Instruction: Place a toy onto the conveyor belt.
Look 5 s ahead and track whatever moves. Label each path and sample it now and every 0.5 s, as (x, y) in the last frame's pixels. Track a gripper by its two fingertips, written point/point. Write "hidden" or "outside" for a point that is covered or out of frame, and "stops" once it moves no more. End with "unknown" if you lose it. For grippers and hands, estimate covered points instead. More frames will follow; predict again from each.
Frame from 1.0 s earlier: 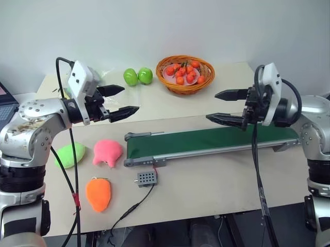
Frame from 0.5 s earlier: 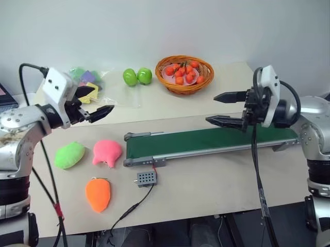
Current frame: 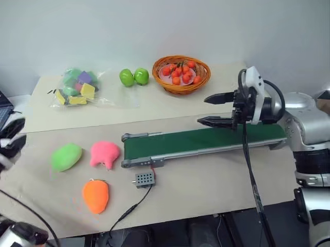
green plush toy: (70, 155) (70, 155) (70, 155) (73, 154) (74, 154) (73, 151) (69, 91) (105, 110) (134, 129) (147, 142) (172, 142)
left gripper: (25, 119)/(26, 135) (26, 171)/(37, 187) (55, 159)/(64, 174) (63, 148)/(71, 165) (65, 148)/(72, 163) (68, 151)/(69, 155) (69, 93)/(69, 97) (104, 111)/(104, 115) (131, 129)/(132, 131) (144, 139)/(144, 142) (138, 122)/(140, 146)
right gripper: (204, 101)/(197, 120) (202, 101)/(196, 120) (201, 98)/(196, 119) (193, 103)/(188, 125) (174, 117)/(171, 139) (171, 122)/(168, 144) (170, 123)/(169, 144) (173, 123)/(170, 144) (175, 123)/(172, 144) (177, 123)/(175, 144) (183, 122)/(178, 143)

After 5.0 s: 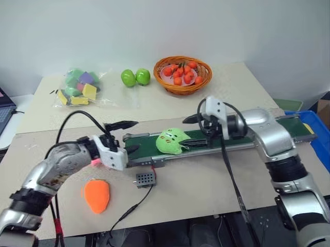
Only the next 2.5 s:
green plush toy: (172, 142) (202, 137) (232, 135) (259, 132) (284, 128) hidden
left gripper: (138, 122)/(140, 146) (122, 120)/(135, 139) (130, 115)/(142, 135) (134, 106)/(146, 126) (135, 94)/(148, 114) (127, 87)/(143, 107)
right gripper: (183, 122)/(178, 143) (220, 108)/(213, 128) (216, 104)/(211, 126) (214, 102)/(208, 123) (214, 99)/(208, 120) (211, 98)/(204, 119)

